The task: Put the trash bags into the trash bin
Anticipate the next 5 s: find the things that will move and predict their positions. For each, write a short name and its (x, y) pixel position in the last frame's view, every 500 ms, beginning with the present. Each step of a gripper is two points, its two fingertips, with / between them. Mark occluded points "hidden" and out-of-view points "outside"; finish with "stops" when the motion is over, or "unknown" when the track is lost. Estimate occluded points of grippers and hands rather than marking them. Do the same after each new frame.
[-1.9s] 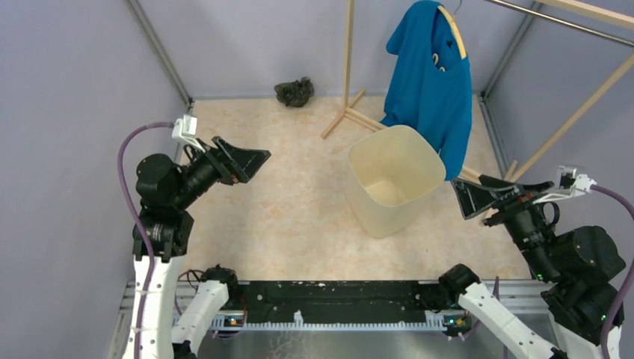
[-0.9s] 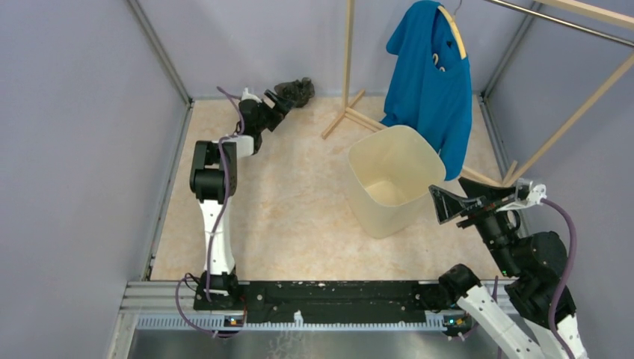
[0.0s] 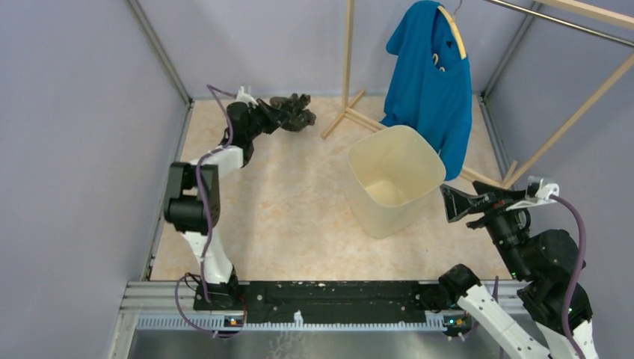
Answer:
dark plastic trash bag: (293, 112) (293, 156) (295, 183) (297, 196) (298, 201) (301, 207) (305, 210) (331, 209) (316, 231) (305, 230) (304, 231)
cream plastic trash bin: (394, 181) (394, 181) (394, 181) (387, 169) (379, 153) (373, 141) stops
robot's left gripper: (290, 112)/(290, 112) (290, 162)/(290, 162) (286, 190)/(286, 190) (287, 202)/(287, 202) (286, 206)/(286, 206) (290, 213)/(290, 213) (294, 216)/(294, 216) (290, 209)/(299, 225) (280, 204)/(295, 216) (279, 205)/(296, 212) (285, 214)/(299, 214)
robot's right gripper: (443, 182)/(472, 179) (451, 194)/(483, 191) (411, 203)/(436, 204) (385, 205)/(404, 205) (375, 179)/(396, 185) (345, 206)/(365, 204) (308, 230)/(322, 220) (334, 207)/(334, 207) (304, 232)/(314, 227) (320, 229)/(339, 218) (330, 239)/(334, 238)

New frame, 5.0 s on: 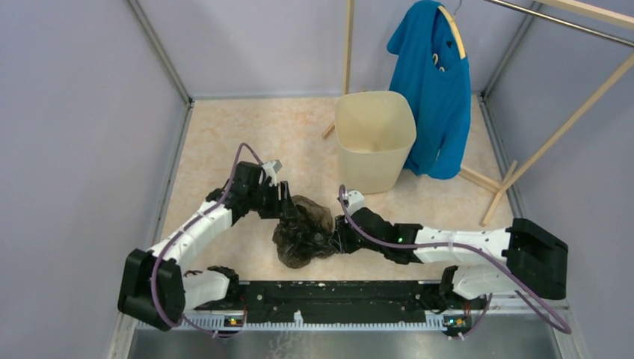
dark plastic trash bag: (304, 231) (313, 191) (313, 209) (306, 212) (317, 206) (326, 211) (315, 215) (272, 193) (268, 220) stops
robot's left gripper: (286, 214)/(299, 213) (294, 159)/(294, 159) (303, 184)/(303, 184) (304, 188)/(304, 188) (303, 186)/(309, 195) (304, 186)/(312, 199) (306, 191)/(306, 192) (255, 153)/(255, 153) (305, 209)/(305, 209) stops
robot's right gripper: (330, 240)/(334, 239) (354, 224)/(354, 224) (364, 239)/(382, 234) (312, 216)/(333, 205) (340, 194)/(340, 194) (343, 199)/(343, 199) (345, 213)/(345, 213) (324, 205)/(342, 199) (341, 235)/(359, 231) (319, 251)/(338, 238) (294, 223)/(318, 203)

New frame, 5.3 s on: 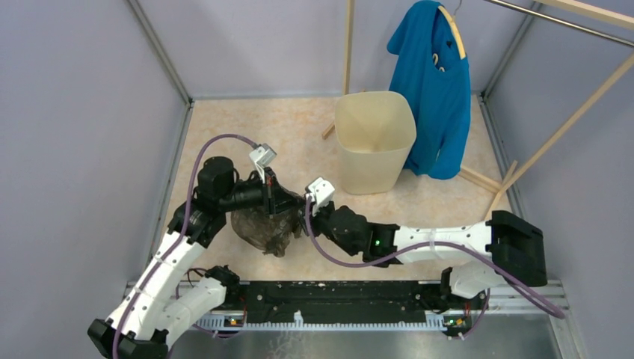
dark plastic trash bag: (266, 221) (290, 209) (316, 195) (316, 189) (309, 187) (286, 195) (290, 214) (308, 213) (303, 213) (292, 215) (283, 163)
robot's left gripper: (303, 201)/(303, 201) (283, 180)/(301, 195) (293, 193)/(302, 210) (300, 199)/(307, 212) (296, 189)/(300, 190) (259, 145)/(259, 145) (290, 154)/(307, 159) (278, 173)/(298, 184) (297, 193)/(318, 194) (299, 196)/(308, 197) (264, 164)/(264, 164)
robot's right gripper: (295, 209)/(301, 204) (308, 202)/(308, 202) (325, 169)/(325, 169) (310, 173)/(310, 173) (311, 169)/(311, 169) (294, 190)/(294, 190) (332, 231)/(332, 231) (341, 206)/(341, 206) (329, 206)/(329, 206) (321, 215)/(321, 215) (299, 190)/(299, 190)

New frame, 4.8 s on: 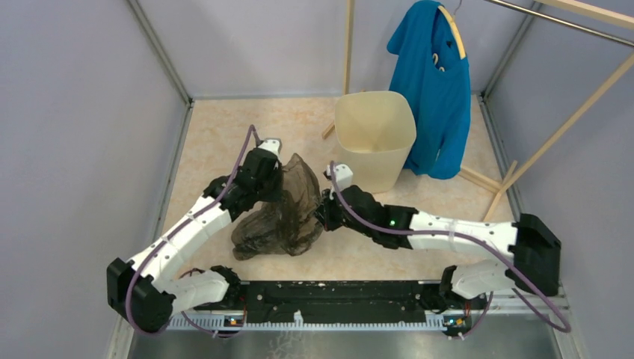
dark plastic trash bag: (282, 211) (283, 92) (286, 181) (251, 113) (256, 195) (232, 206) (242, 211) (280, 196) (300, 199) (309, 201) (316, 201)
robot's left gripper: (278, 189)/(278, 189) (237, 97)/(237, 97) (247, 193)/(247, 193) (177, 150)/(177, 150) (213, 172)/(213, 172) (183, 173)/(183, 173) (181, 165)/(181, 165) (229, 158)/(229, 158) (258, 164)/(258, 164) (293, 167)/(293, 167) (307, 164)/(307, 164)
robot's right gripper: (314, 211)/(314, 211) (290, 122)/(290, 122) (321, 221)/(321, 221) (332, 135)/(332, 135) (289, 214)/(289, 214) (302, 207)/(302, 207) (309, 201)/(309, 201) (343, 185)/(343, 185) (334, 196)/(336, 195) (316, 196)/(329, 188) (301, 202)/(323, 183)

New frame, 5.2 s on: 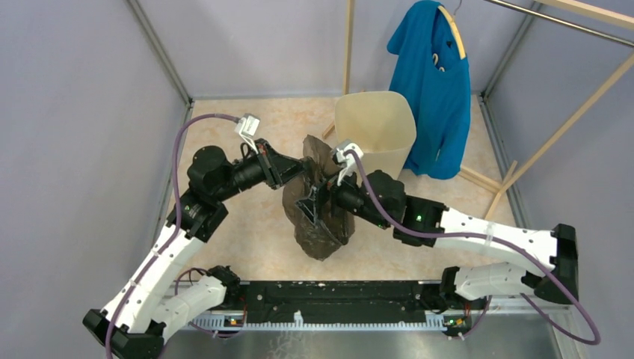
dark plastic trash bag: (319, 200) (319, 206) (392, 193) (450, 170) (411, 155) (380, 148) (349, 141) (341, 147) (342, 154) (339, 155) (337, 158)
cream plastic trash bin: (373, 141) (373, 141) (373, 141) (373, 142) (370, 147) (357, 164) (344, 181) stops
robot's left gripper: (310, 163)/(310, 163) (278, 146)/(299, 156) (302, 126)/(328, 128) (334, 129)/(352, 130) (335, 127)/(335, 127) (312, 150)/(312, 150) (295, 161)/(308, 165) (292, 148)/(316, 171) (326, 165)/(339, 190) (305, 150)/(325, 174) (272, 135)/(303, 147)
robot's right gripper: (295, 199)/(319, 181) (340, 190)/(340, 190) (413, 179)/(413, 179) (456, 158)/(456, 158) (418, 130)/(418, 130) (355, 101)/(355, 101) (339, 133)/(339, 133) (352, 141)/(352, 141) (321, 160)/(321, 160) (340, 143)/(340, 143) (336, 167)/(336, 167)

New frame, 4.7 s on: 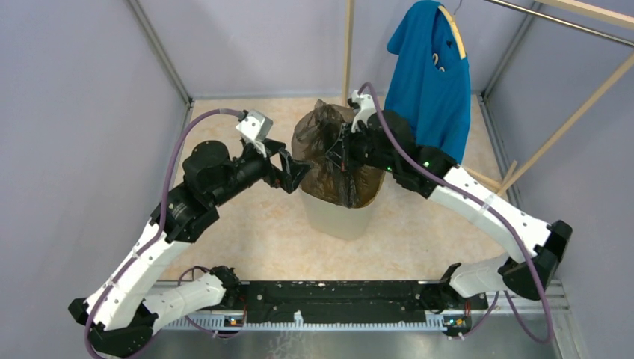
dark plastic trash bag: (336, 154) (338, 161) (339, 168) (340, 170) stops
robot's left gripper: (287, 144)/(313, 162) (277, 118)/(310, 127) (329, 99)/(349, 105) (334, 159)/(343, 162) (316, 118)/(340, 127) (289, 142)/(316, 153) (307, 149)/(327, 159) (306, 150)/(325, 159) (311, 145)/(326, 155) (326, 144)/(336, 146) (325, 146)/(325, 146)
robot's right gripper: (327, 153)/(327, 153) (343, 175)/(343, 175) (342, 181)/(342, 181) (340, 176)/(340, 176) (345, 157)/(345, 157) (335, 172)/(335, 172) (341, 161)/(341, 161) (336, 165)/(337, 164) (338, 162)/(338, 161) (336, 165)/(336, 164) (337, 172)/(348, 168)

